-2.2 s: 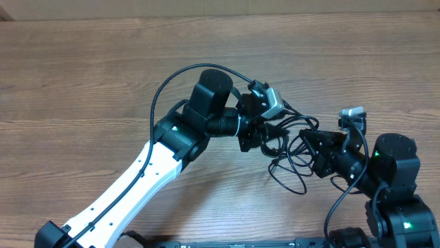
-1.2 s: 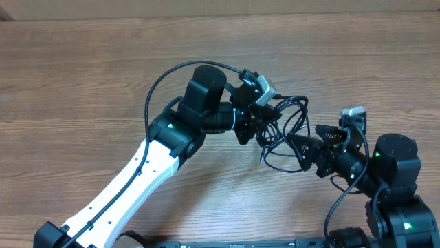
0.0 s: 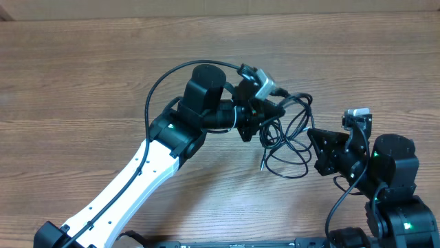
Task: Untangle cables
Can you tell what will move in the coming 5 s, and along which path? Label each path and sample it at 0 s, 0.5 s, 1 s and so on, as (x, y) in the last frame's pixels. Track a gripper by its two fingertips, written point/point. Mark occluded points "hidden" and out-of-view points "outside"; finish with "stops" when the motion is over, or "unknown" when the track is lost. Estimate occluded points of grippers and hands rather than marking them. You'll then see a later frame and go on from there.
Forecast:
tangled black cable bundle: (286, 132) (284, 121) (279, 115) (277, 113) (255, 111) (252, 114) (277, 126) (288, 136) (290, 138) stops
robot's left gripper: (284, 111)/(284, 111) (274, 96)/(274, 96) (265, 88)/(265, 88) (271, 95)/(271, 95) (251, 96)/(252, 96) (260, 98)/(260, 98) (277, 115)/(277, 115) (288, 125)/(288, 125) (289, 126)/(289, 126) (295, 133)/(295, 133) (295, 133)/(295, 133)
robot's right gripper: (310, 131)/(310, 131) (310, 132)/(310, 132) (310, 131)/(311, 131) (295, 134)/(325, 129) (294, 134)/(326, 129) (295, 134)/(325, 129) (303, 132)/(318, 130) (305, 132)/(315, 130) (306, 132)/(314, 130) (309, 131)/(310, 131) (305, 132)/(314, 130)

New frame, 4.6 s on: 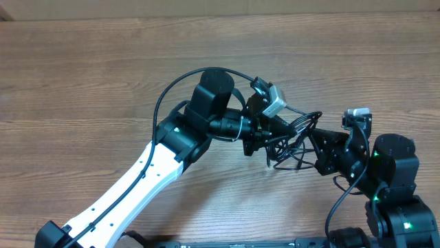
tangled black cable bundle: (292, 141) (293, 141) (294, 143) (293, 140) (292, 138) (287, 141) (283, 145) (282, 145) (279, 134) (272, 128) (289, 118)
robot's left gripper: (295, 133)/(295, 133) (295, 133)/(295, 133) (296, 138)/(296, 138) (291, 116)/(291, 116) (278, 103)/(278, 103) (265, 109)/(265, 109) (261, 113)/(261, 113) (259, 115)/(259, 115) (262, 111)/(262, 111) (279, 106)/(279, 106) (289, 109)/(289, 109)
robot's right gripper: (310, 131)/(310, 131) (302, 132)/(317, 130) (308, 131)/(308, 131) (308, 132)/(308, 132) (306, 132)/(306, 132) (303, 132)/(303, 132) (303, 132)/(303, 132) (303, 132)/(303, 132) (300, 132)/(307, 130) (293, 135)/(314, 127) (291, 136)/(315, 127)

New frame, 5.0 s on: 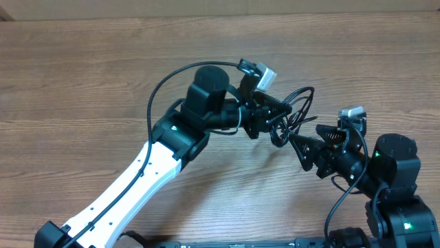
tangled black cable bundle: (289, 118) (284, 121) (285, 134) (286, 137) (282, 134) (263, 124) (250, 119) (259, 124) (266, 125) (274, 125) (282, 121)
robot's left gripper: (289, 109)/(289, 109) (286, 115)/(286, 115) (287, 127)/(287, 128) (285, 137)/(285, 137) (273, 126)/(273, 126) (254, 111)/(254, 111) (250, 106)/(250, 107) (251, 106)/(251, 106) (274, 120)/(274, 120) (276, 118)/(276, 118) (287, 124)/(287, 124)
robot's right gripper: (291, 136)/(315, 127) (288, 137)/(318, 126) (288, 132)/(318, 125) (303, 129)/(335, 136) (319, 129)/(353, 143) (328, 131)/(362, 149) (330, 129)/(363, 148) (294, 126)/(326, 126) (282, 130)/(310, 123) (278, 131)/(305, 121) (276, 107)/(302, 103)

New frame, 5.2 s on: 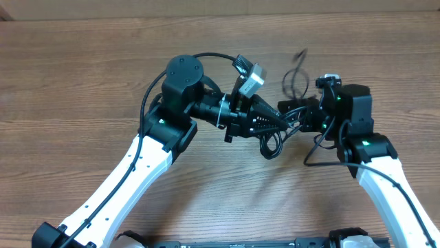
tangled black cable bundle: (285, 120) (281, 123) (277, 125) (260, 118) (246, 123) (242, 132) (241, 146) (239, 153) stops
robot's left gripper: (287, 128)/(287, 128) (276, 128)/(276, 128) (266, 113)/(266, 113) (261, 86)/(261, 86) (246, 88)/(246, 88) (237, 98)/(237, 98) (237, 124)/(237, 124) (221, 132)/(221, 132) (226, 127)/(226, 127) (233, 129)/(233, 129) (235, 131)/(235, 131)
robot's right gripper: (282, 104)/(311, 105) (320, 106)/(347, 120) (328, 119)/(354, 132) (306, 133)/(327, 136) (301, 136)/(317, 132) (305, 115)/(324, 115) (262, 125)/(285, 120) (243, 141)/(268, 122) (247, 153)/(262, 136) (245, 157)/(258, 139) (244, 162)/(251, 150)

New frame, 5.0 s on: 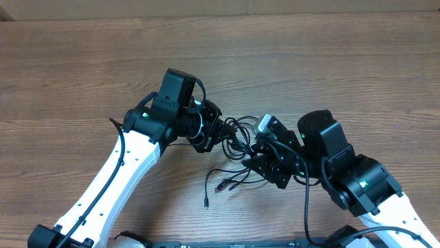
tangled black cable bundle: (237, 152) (237, 152) (237, 152) (238, 152) (239, 152) (245, 149) (247, 148) (244, 148) (241, 148) stops
robot's left gripper: (235, 131)/(235, 131) (238, 132)/(238, 132) (237, 132)/(237, 132) (228, 131)/(235, 121) (219, 123)/(236, 112) (231, 125)/(251, 131) (226, 116)/(250, 138) (222, 107)/(246, 132) (230, 113)/(247, 132) (241, 123)/(245, 128) (243, 126)/(244, 126)
robot's right gripper: (244, 162)/(251, 150) (247, 158)/(250, 153) (248, 156)/(249, 155) (248, 154)/(248, 154) (253, 148)/(253, 148) (266, 137)/(266, 137) (265, 137)/(265, 137) (259, 138)/(259, 138) (256, 138)/(256, 138) (255, 138)/(255, 138) (253, 140)/(256, 137)

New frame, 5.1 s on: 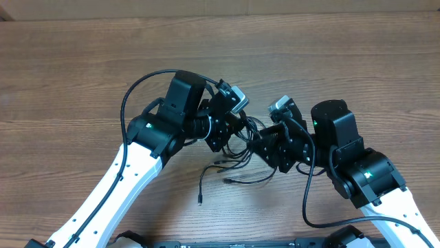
tangled black cable bundle: (240, 146) (239, 146) (239, 146) (240, 145) (240, 143) (241, 141) (240, 139) (236, 133) (236, 131) (243, 131) (242, 133)
robot's left gripper: (242, 125)/(242, 125) (236, 125)/(236, 125) (244, 124)/(244, 124) (245, 124)/(245, 124) (238, 116)/(239, 116) (235, 115)/(235, 115) (233, 114)/(233, 114) (221, 105)/(221, 105) (226, 106)/(226, 106) (245, 106)/(245, 106) (237, 106)/(237, 106)
robot's right gripper: (249, 144)/(260, 134) (245, 149)/(269, 128) (253, 141)/(261, 134) (257, 137)/(257, 137) (257, 135)/(258, 135) (257, 135)/(258, 135) (258, 135)/(258, 134) (248, 146)/(267, 130) (246, 141)/(266, 123) (252, 134)/(259, 129) (256, 132)/(256, 132)

